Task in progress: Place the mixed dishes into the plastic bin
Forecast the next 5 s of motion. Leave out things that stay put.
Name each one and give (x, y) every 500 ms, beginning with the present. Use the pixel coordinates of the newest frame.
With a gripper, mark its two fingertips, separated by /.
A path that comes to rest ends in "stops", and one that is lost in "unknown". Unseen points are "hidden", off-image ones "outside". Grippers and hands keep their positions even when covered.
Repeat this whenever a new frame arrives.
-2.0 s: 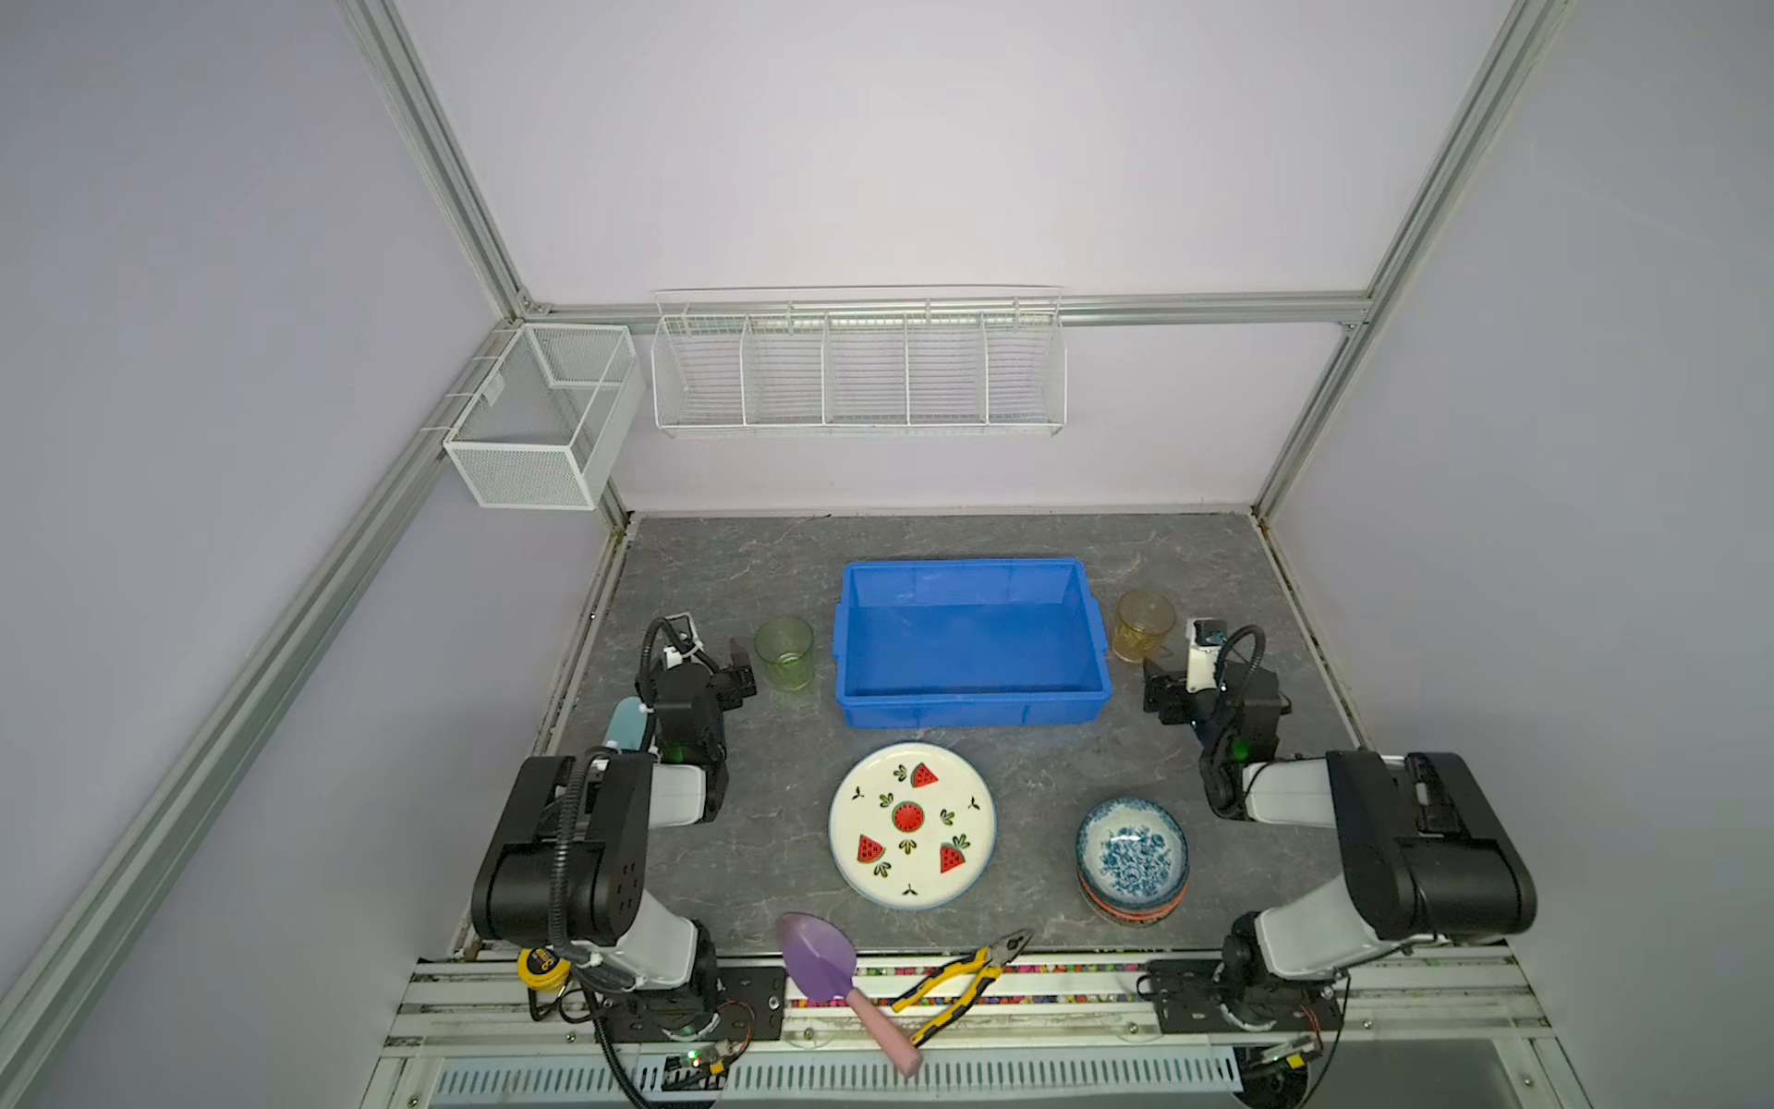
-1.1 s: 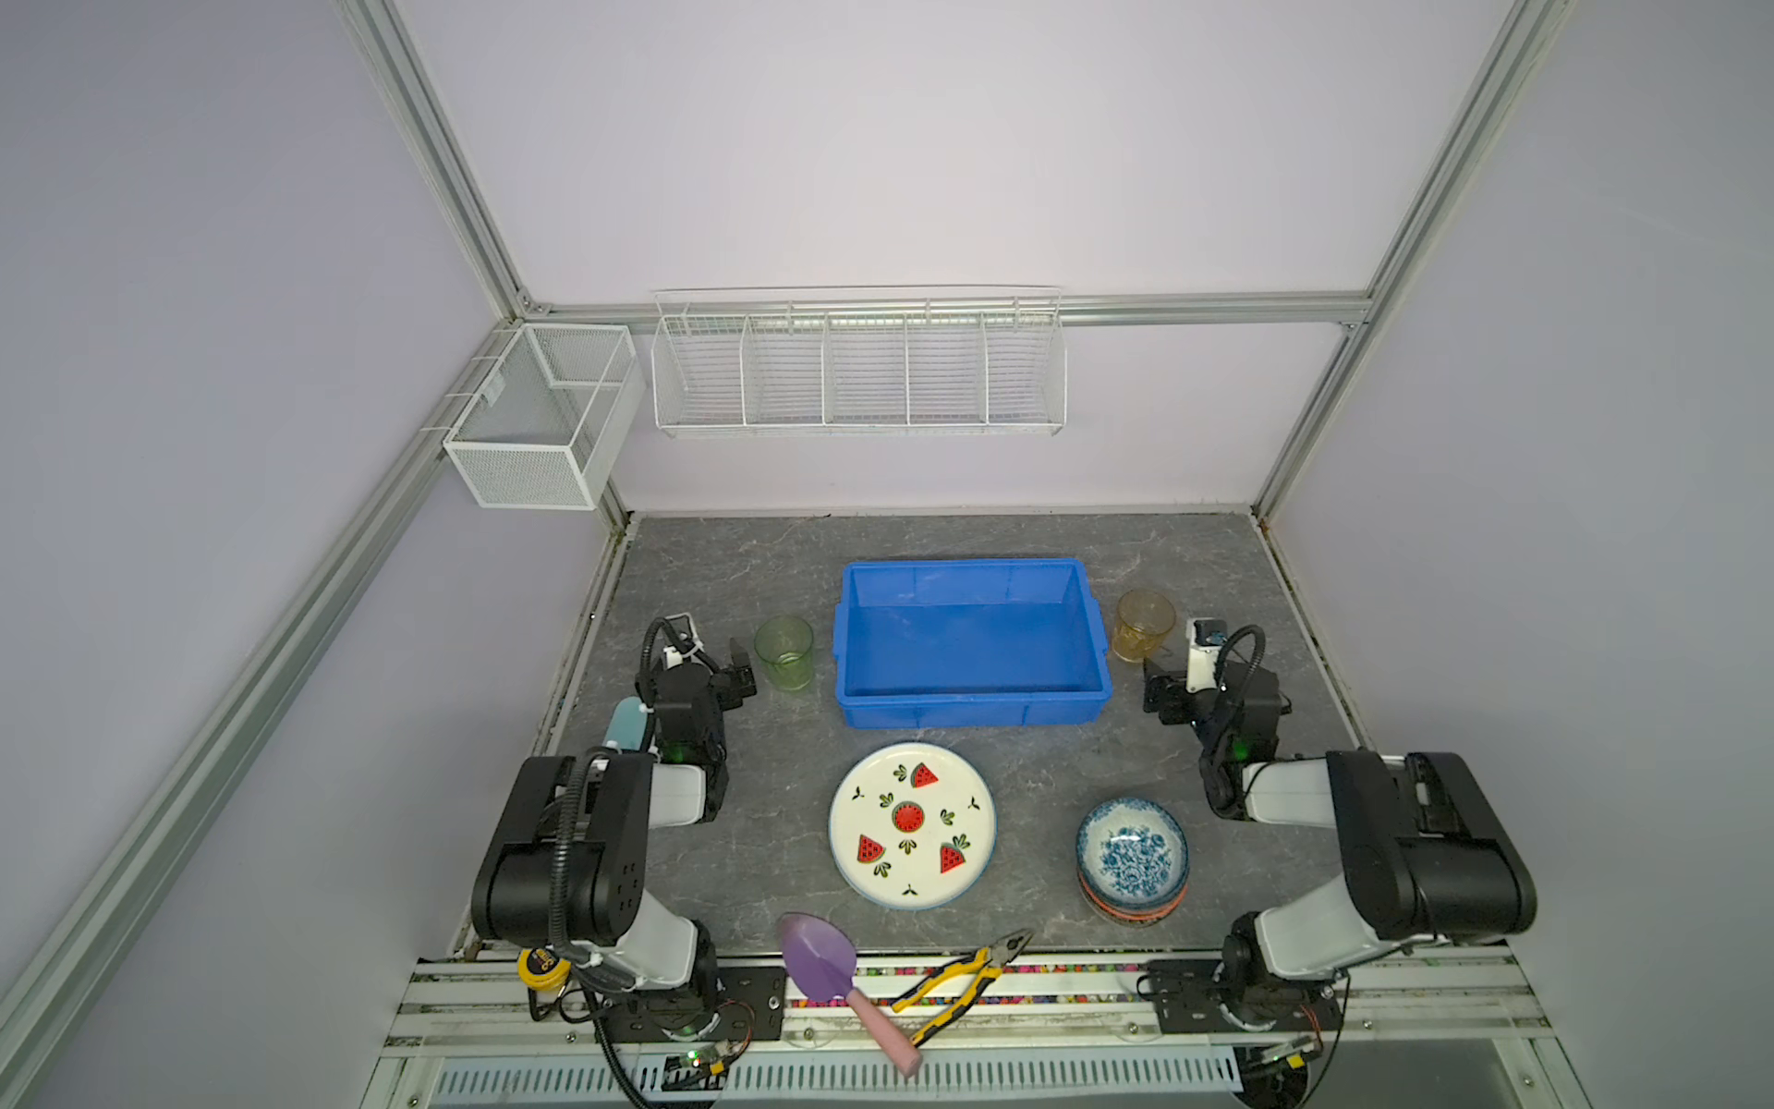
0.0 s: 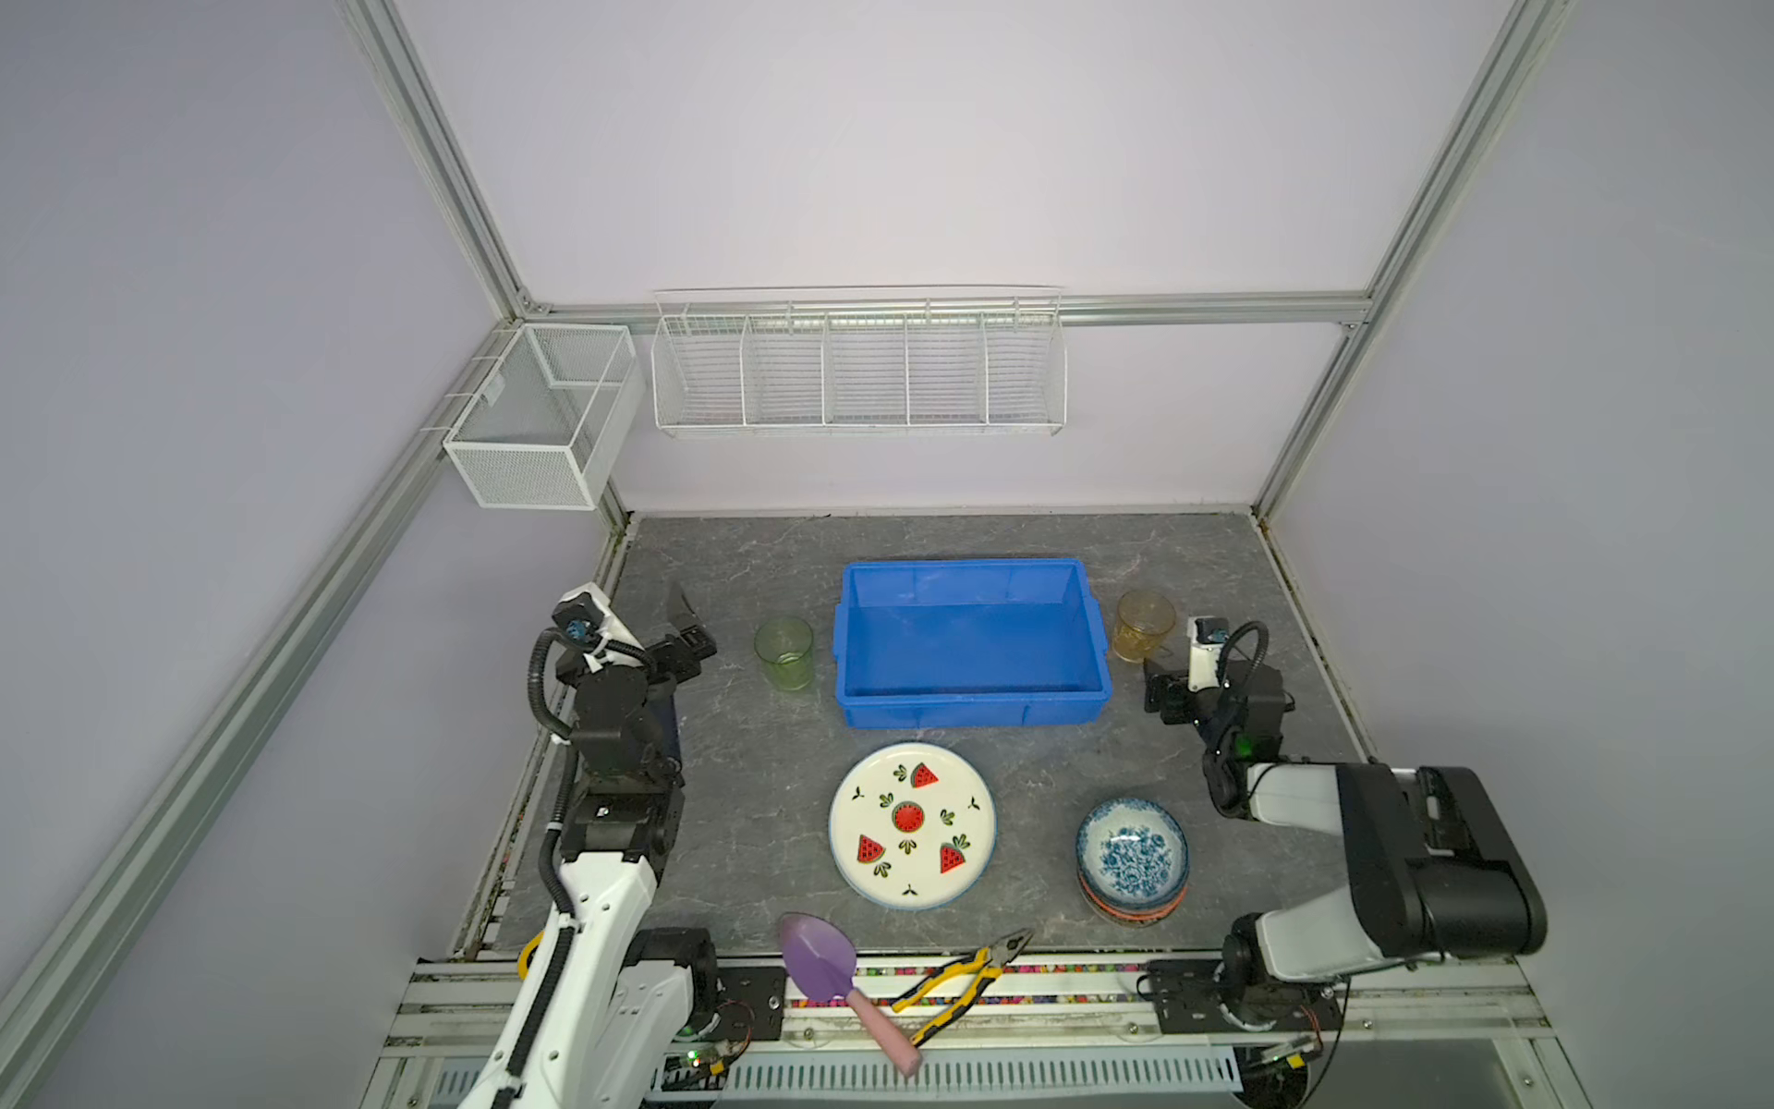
left gripper: (685, 588)/(671, 579) (687, 627)/(671, 618) (759, 685)/(726, 685) (759, 710)/(731, 701) (777, 726)/(754, 711) (798, 732)/(772, 714) (821, 750)/(794, 733) (842, 773)/(821, 754) (873, 793)/(855, 773) stops
right gripper: (1148, 663)/(1156, 657) (1172, 591)/(1181, 585) (1139, 618)/(1153, 604) (1107, 646)/(1123, 632) (1076, 687)/(1093, 673) (1027, 727)/(1046, 710) (982, 755)/(998, 735) (959, 772)/(975, 752) (942, 789)/(956, 766) (928, 796)/(941, 771) (924, 796)/(936, 771)

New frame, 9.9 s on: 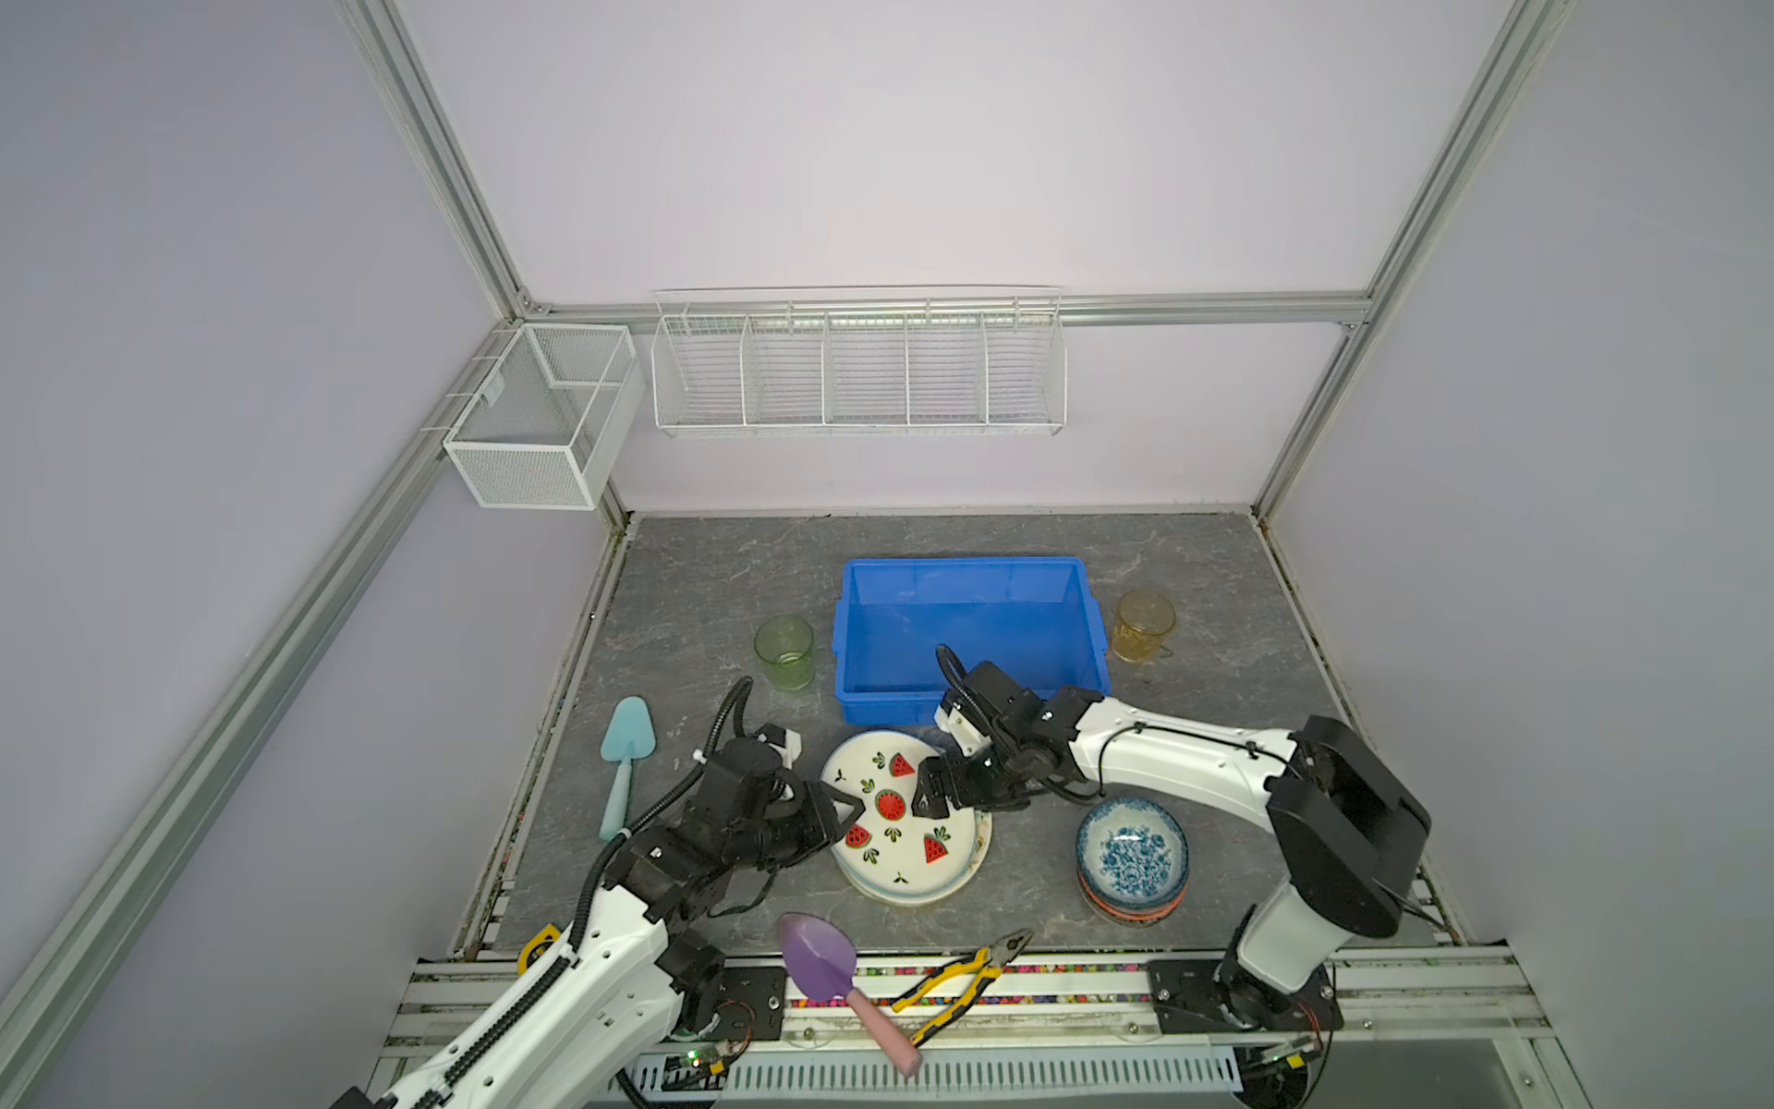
white plate with watermelon pattern: (898, 810) (898, 807) (902, 810) (922, 796) (966, 751) (993, 714) (1004, 690) (1006, 674) (1006, 665) (1008, 659) (999, 637)
left gripper: (862, 804)/(856, 798) (856, 807)/(851, 804) (860, 809)/(855, 806) (878, 793)/(872, 791) (917, 744)/(911, 743) (941, 705)/(936, 708) (951, 682)/(946, 685) (955, 670)/(949, 672) (956, 661)/(950, 665) (954, 652)/(943, 663) (905, 647)/(891, 659)
right gripper: (912, 810)/(923, 785) (915, 807)/(926, 782) (918, 786)/(932, 773) (950, 750)/(964, 755) (1010, 712)/(1019, 720) (1047, 689)/(1055, 695) (1055, 677)/(1063, 680) (1062, 666)/(1068, 669) (1065, 662)/(1070, 665) (1066, 659)/(1072, 661) (1054, 637)/(1059, 640)

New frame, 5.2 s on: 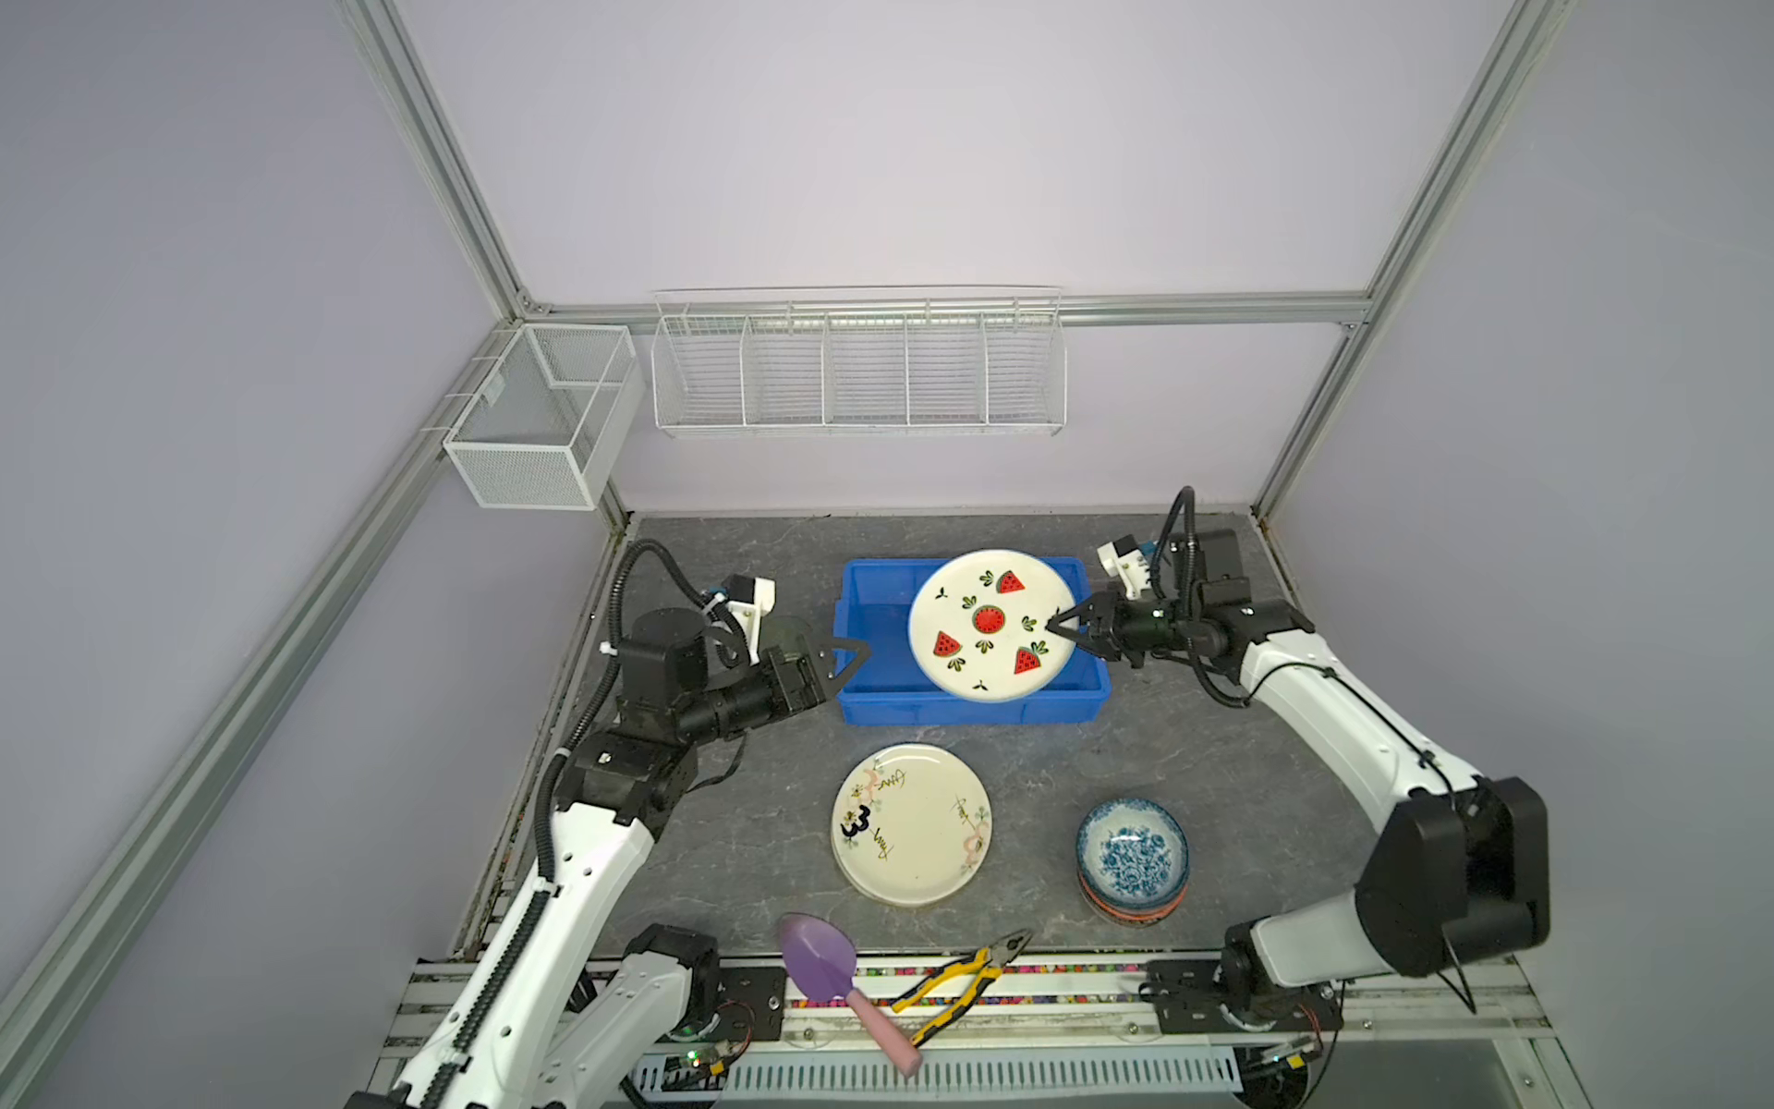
white plate with watermelon pattern: (992, 624) (954, 602) (933, 625) (928, 631) (922, 640) stops
left gripper: (873, 646)/(859, 657) (859, 674)/(843, 674) (852, 691)/(835, 691) (846, 696)/(829, 695) (840, 704)/(824, 700) (830, 707)/(812, 700) (816, 709)/(794, 699) (807, 713)/(781, 699) (804, 715)/(777, 699) (809, 729)/(781, 710) (851, 761)/(821, 741)
right gripper: (1045, 624)/(1051, 627) (1003, 596)/(1009, 599) (980, 619)/(985, 622) (972, 625)/(978, 628) (965, 634)/(972, 637) (963, 640)/(973, 642) (972, 638)/(983, 639) (982, 627)/(993, 629) (977, 620)/(988, 616) (956, 662)/(970, 647) (954, 742)/(968, 721)

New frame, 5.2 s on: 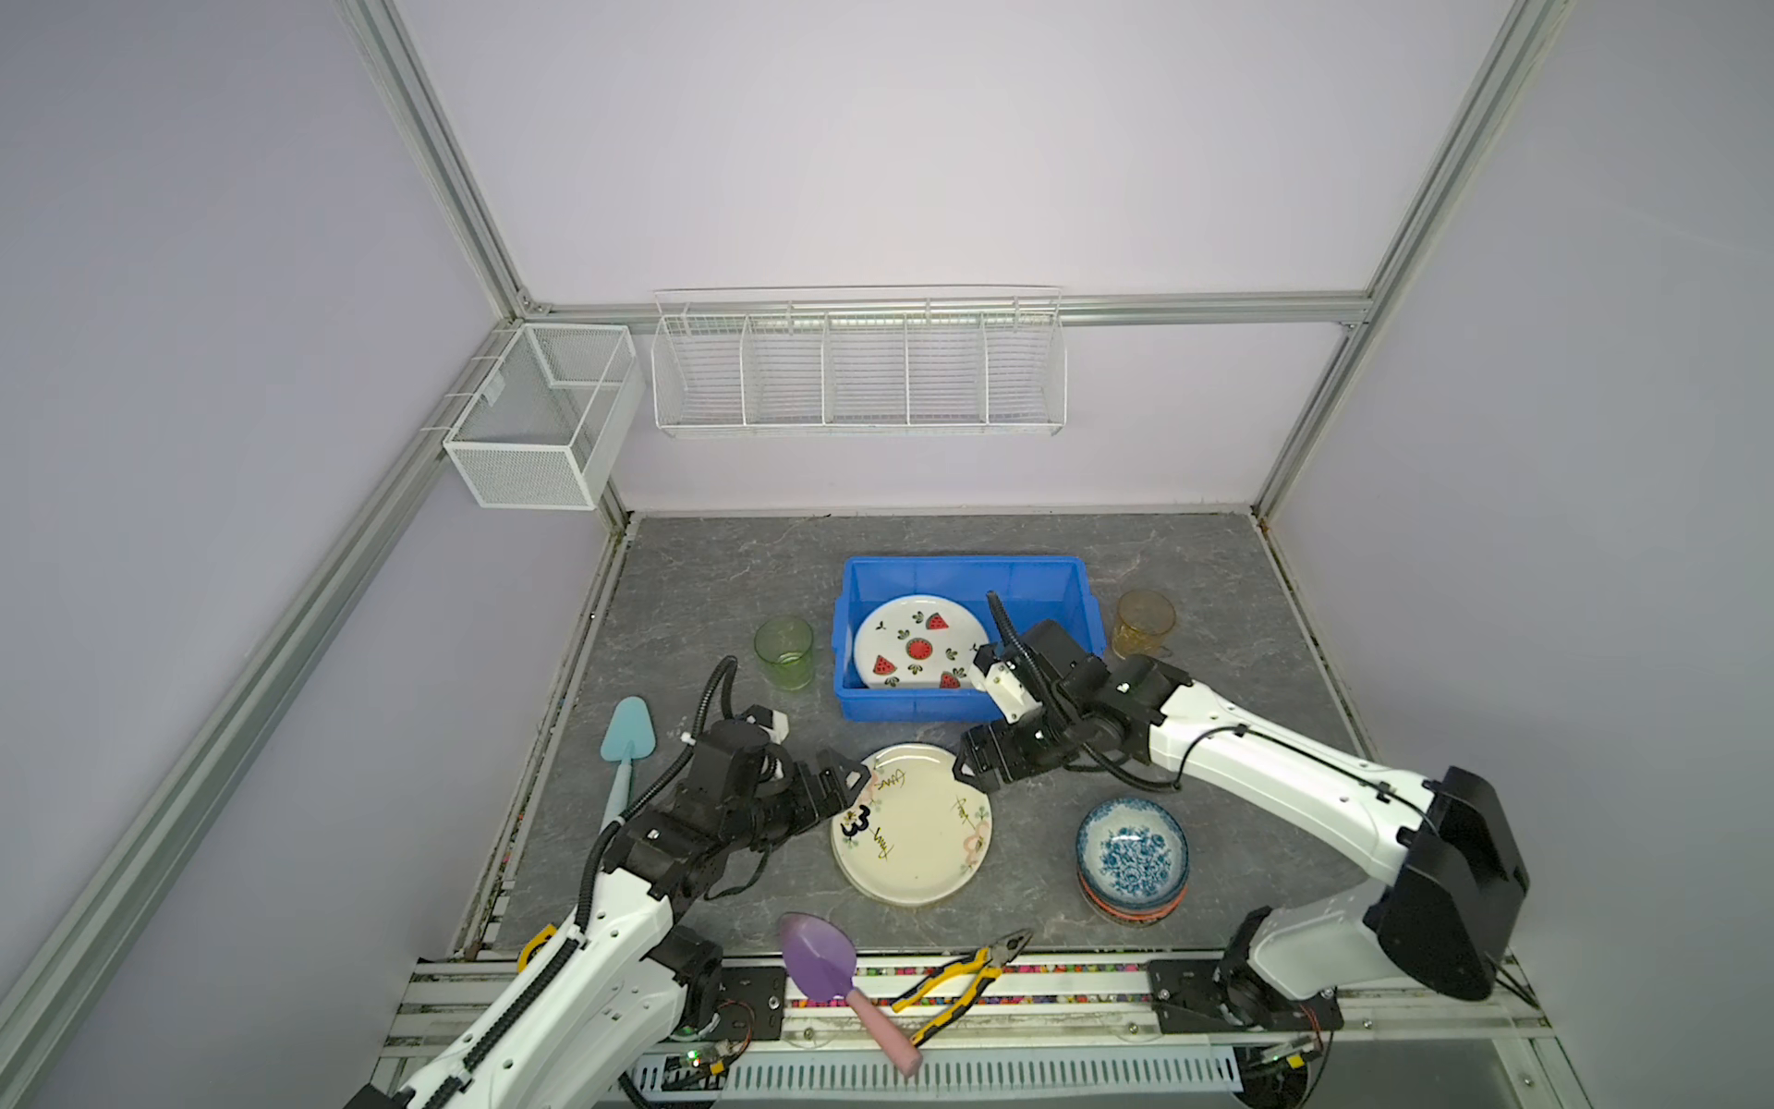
left gripper: (868, 774)/(837, 754) (870, 788)/(842, 766) (874, 796)/(848, 776) (881, 798)/(856, 779) (884, 802)/(859, 782) (873, 811)/(855, 796) (858, 821)/(848, 810) (850, 828)/(841, 819) stops
right gripper: (954, 774)/(967, 751) (939, 793)/(950, 769) (931, 803)/(942, 778) (927, 808)/(938, 784) (918, 813)/(929, 788) (911, 815)/(922, 790) (908, 814)/(919, 788) (904, 810)/(915, 783) (900, 806)/(911, 778) (906, 776)/(919, 755) (927, 747)/(941, 735)

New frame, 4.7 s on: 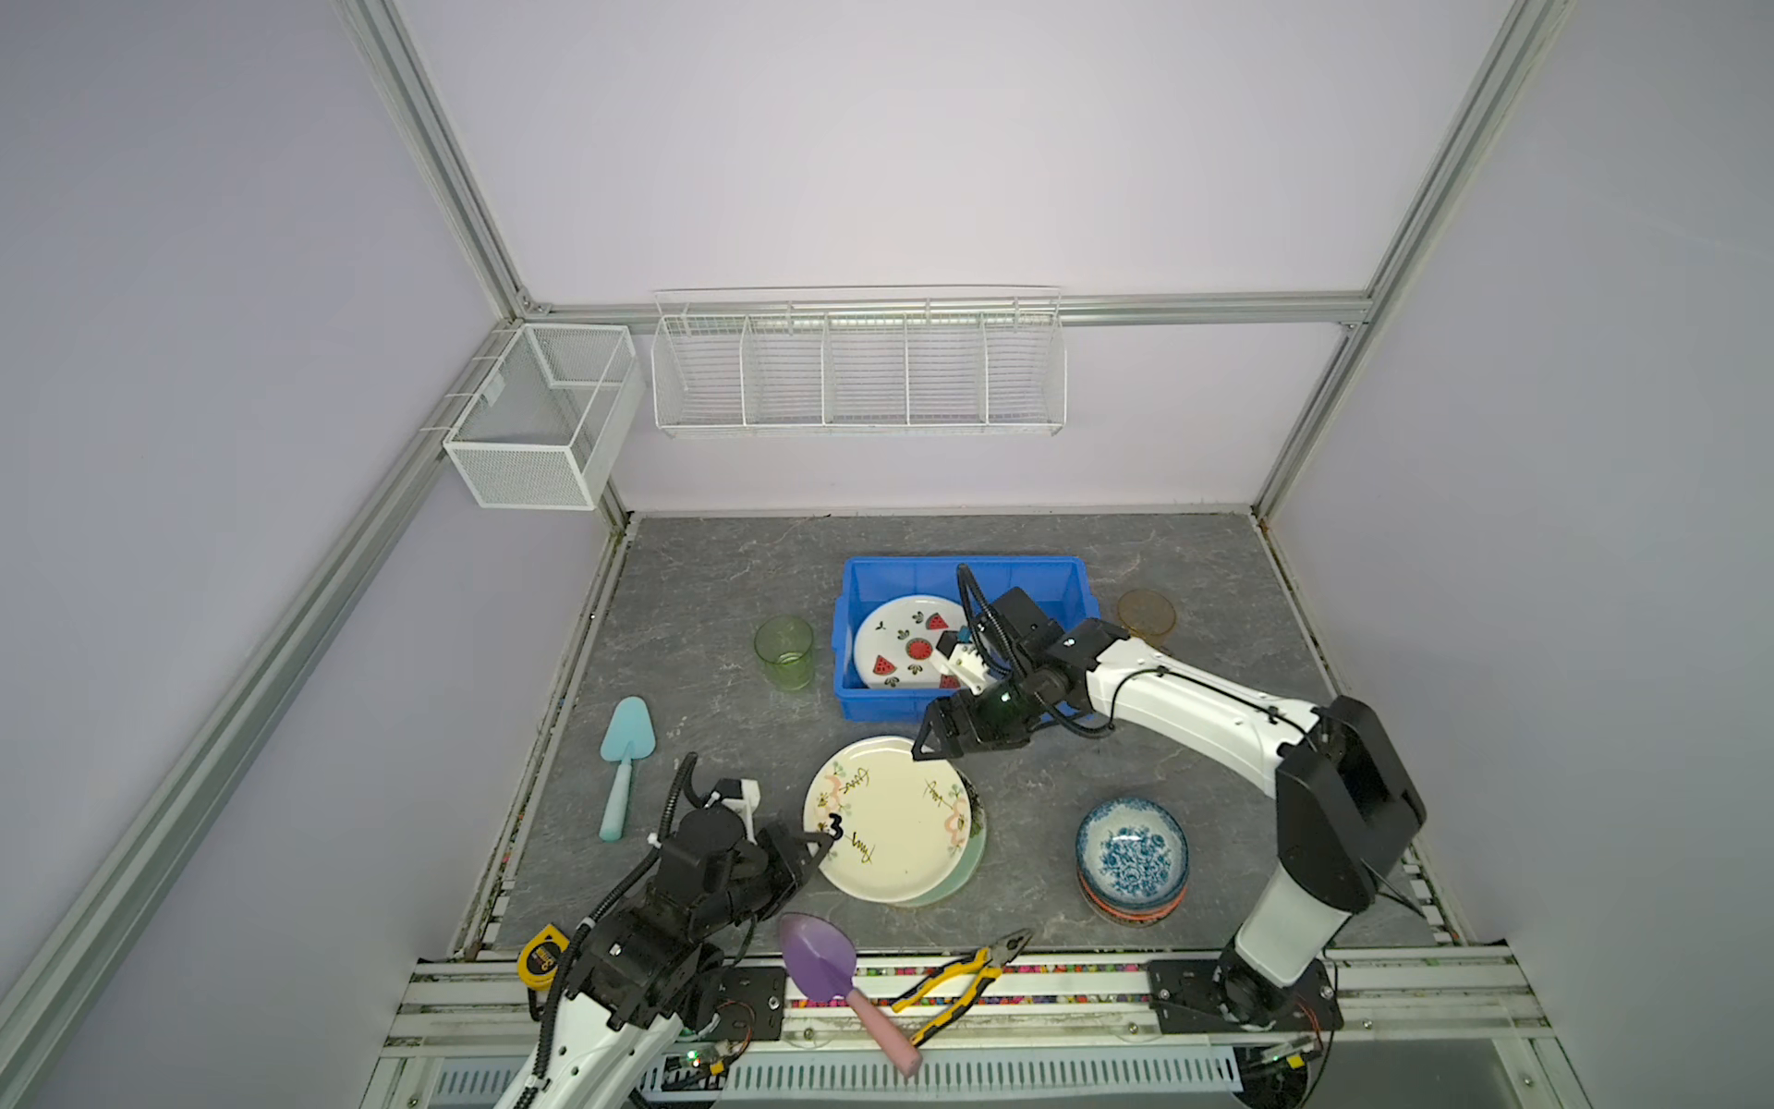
cream plate with floral pattern: (887, 818) (895, 804) (904, 787) (904, 783) (904, 777) (900, 775) (900, 775) (906, 764) (913, 740) (920, 716) (929, 657)
left gripper: (837, 837)/(832, 832) (845, 823)/(840, 821) (851, 807)/(845, 807) (853, 802)/(848, 802) (854, 797)/(848, 797) (852, 787)/(845, 793) (835, 780)/(821, 782) (806, 771)/(783, 755) (804, 744)/(779, 731) (802, 718)/(775, 706) (804, 707)/(773, 696)
right gripper: (912, 757)/(926, 740) (937, 740)/(951, 732) (942, 751)/(951, 746) (947, 751)/(953, 748) (950, 749)/(956, 746) (948, 746)/(954, 743) (947, 746)/(953, 743) (954, 737)/(960, 735) (963, 717)/(969, 714) (972, 696)/(978, 693) (981, 643)/(987, 643)

